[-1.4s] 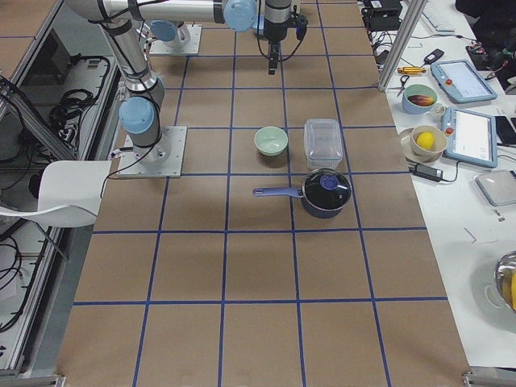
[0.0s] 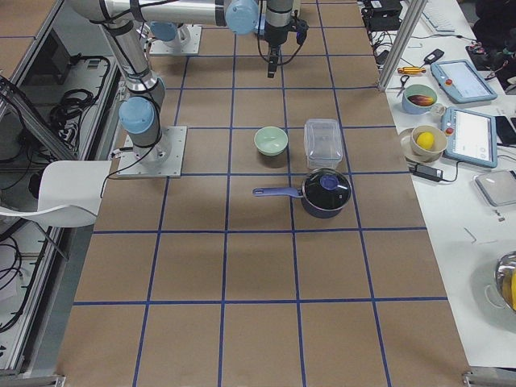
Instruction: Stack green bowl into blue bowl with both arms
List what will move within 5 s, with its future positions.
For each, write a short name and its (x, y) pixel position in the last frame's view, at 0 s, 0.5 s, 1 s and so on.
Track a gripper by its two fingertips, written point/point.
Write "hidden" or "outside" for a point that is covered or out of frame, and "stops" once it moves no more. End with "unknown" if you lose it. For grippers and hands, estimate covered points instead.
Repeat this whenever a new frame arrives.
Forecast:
green bowl: (271, 141) (271, 141) (271, 141) (271, 141) (271, 141) (274, 141) (280, 135) (292, 116) (299, 100) (301, 88) (297, 80)
blue bowl: (263, 25) (263, 25) (263, 25) (263, 25) (263, 25) (273, 32) (281, 37) hidden hidden hidden hidden
right gripper: (271, 78)/(272, 75) (276, 105)/(277, 101) (281, 132)/(283, 127) (280, 150)/(281, 143) (275, 164)/(277, 156) (277, 160)/(278, 155) (283, 152)/(283, 149) (294, 133)/(295, 130) (298, 116)/(299, 112) (299, 102)/(300, 98) (296, 92)/(296, 89)
left gripper: outside outside (261, 25)/(263, 21) (261, 28)/(263, 25) (260, 33)/(262, 31) (273, 39)/(274, 37) (285, 51)/(286, 48) (296, 69)/(297, 66) (301, 49)/(302, 45) (304, 38)/(306, 34) outside

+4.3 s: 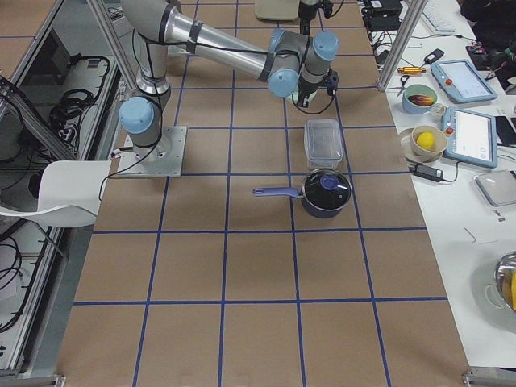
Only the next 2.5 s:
green bowl: (302, 91) (299, 83) (295, 76) (295, 75) (295, 78) (295, 80)
right gripper: (301, 106)/(302, 102) (297, 96)/(298, 93) (294, 87)/(294, 83) (291, 83)/(292, 79) stops

